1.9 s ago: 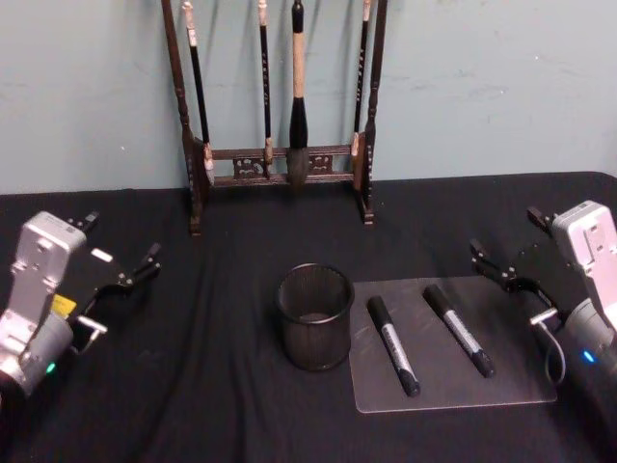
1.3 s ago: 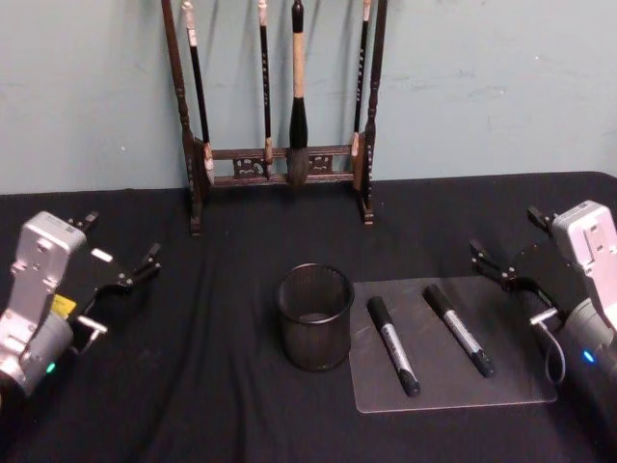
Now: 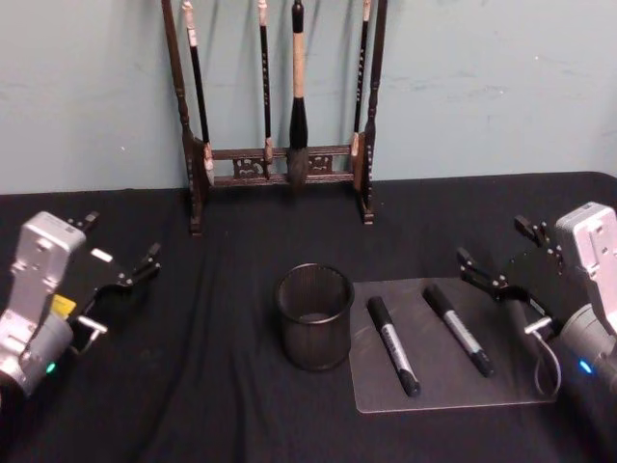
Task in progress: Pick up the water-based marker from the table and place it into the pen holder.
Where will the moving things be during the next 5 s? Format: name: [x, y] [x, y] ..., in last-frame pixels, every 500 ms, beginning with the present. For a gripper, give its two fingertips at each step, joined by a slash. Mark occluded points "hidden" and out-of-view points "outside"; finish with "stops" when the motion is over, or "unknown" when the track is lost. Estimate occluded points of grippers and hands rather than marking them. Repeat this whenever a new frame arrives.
robot's right gripper: [464, 253]/[520, 222] [451, 271]/[505, 242] [439, 298]/[489, 268] [432, 312]/[480, 285] [430, 323]/[477, 297] [426, 329]/[472, 302] [425, 331]/[471, 304] [427, 329]/[467, 306] [439, 323]/[456, 313] [443, 321]/[453, 315] [440, 310]/[450, 304]

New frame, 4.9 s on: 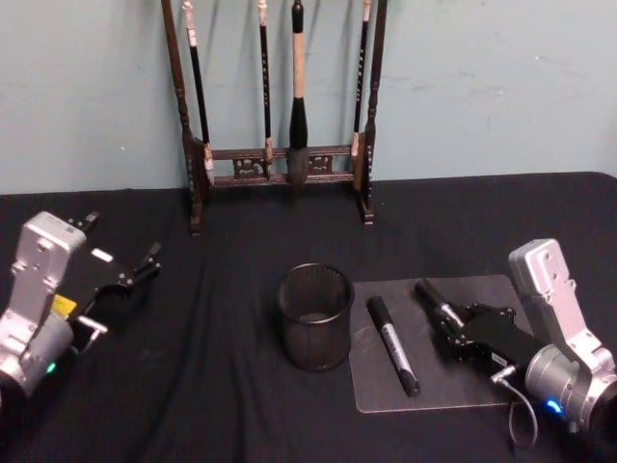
black marker with silver label: [458, 323] [452, 310] [451, 294] [442, 268] [406, 244] [364, 247] [330, 251] [309, 245] [294, 245] [302, 277] [306, 304]
robot's right gripper: [441, 314]/[452, 308] [435, 298]/[445, 291] [435, 282]/[446, 275] [421, 254]/[432, 246] [384, 230]/[394, 222] [344, 234]/[354, 226] [309, 239]/[319, 230] [289, 234]/[299, 224] [273, 235]/[283, 225] [272, 236]/[284, 224] [261, 246]/[293, 213]

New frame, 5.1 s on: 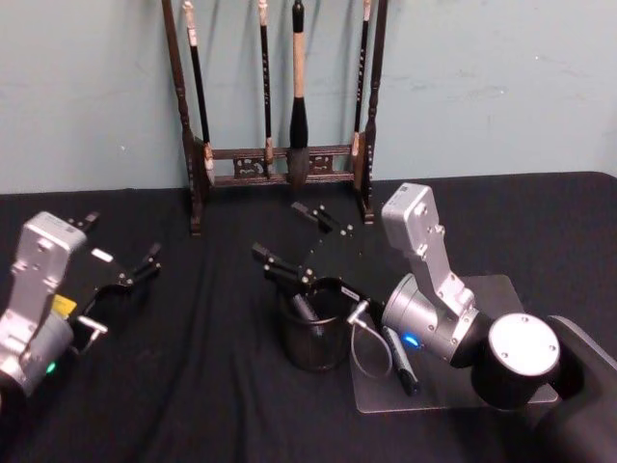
robot's right gripper: [259, 248]/[296, 211] [257, 252]/[299, 208] [280, 248]/[323, 206] [323, 245]/[372, 207] [358, 243]/[412, 210] [364, 256]/[419, 226] [374, 261]/[429, 235] [371, 282]/[424, 257] [369, 303]/[421, 280] [367, 317]/[417, 293] [365, 328]/[414, 304]

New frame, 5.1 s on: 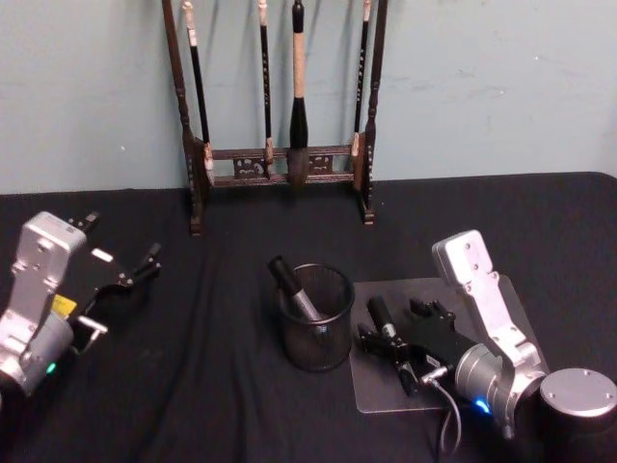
black marker with silver label: [393, 346] [393, 346] [393, 346] [393, 346] [395, 346] [398, 344] [399, 336] [398, 312] [399, 290] [394, 271] [377, 255]
robot's right gripper: [365, 329]/[414, 304] [363, 337]/[412, 311] [364, 340]/[412, 314] [364, 339]/[411, 313] [374, 333]/[401, 318] [383, 329]/[395, 323] [381, 323]/[393, 317] [380, 298]/[392, 293] [383, 276]/[396, 269] [379, 256]/[392, 249] [359, 239]/[371, 233]

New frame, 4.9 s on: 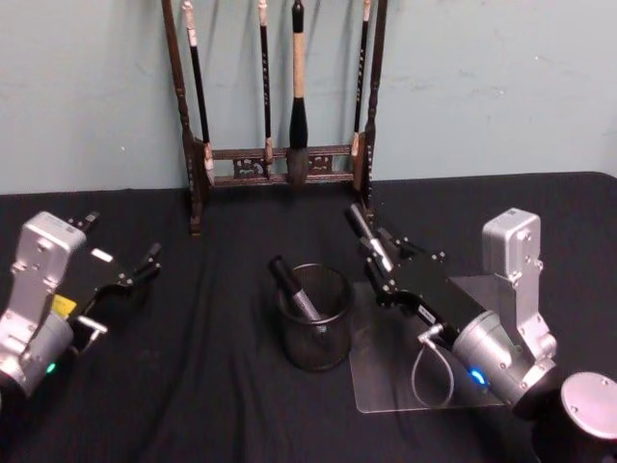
black marker with silver label: [383, 258] [356, 245] [329, 232] [311, 231] [300, 230] [295, 232] [297, 269] [300, 306] stops
robot's right gripper: [366, 244]/[378, 237] [333, 223]/[345, 216] [311, 219]/[323, 212] [293, 218]/[304, 210] [281, 217]/[293, 209] [276, 219]/[287, 211] [273, 221]/[289, 209] [261, 229]/[299, 201] [261, 233]/[307, 200] [276, 231]/[323, 199] [307, 229]/[357, 201]

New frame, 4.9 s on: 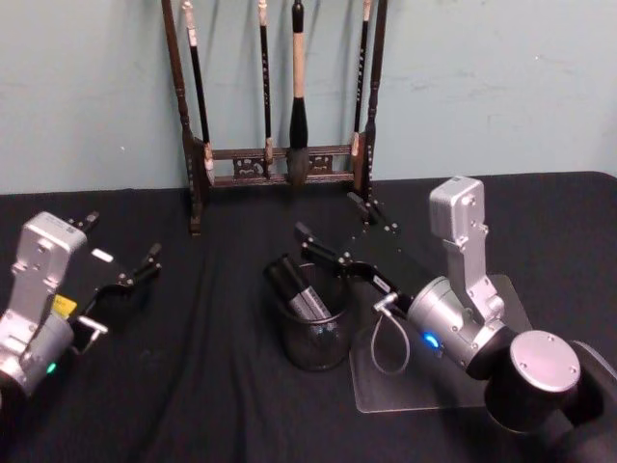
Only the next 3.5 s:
robot's right gripper: [301, 229]/[350, 200] [331, 229]/[382, 204] [359, 240]/[410, 216] [370, 250]/[421, 228] [375, 255]/[427, 233] stops

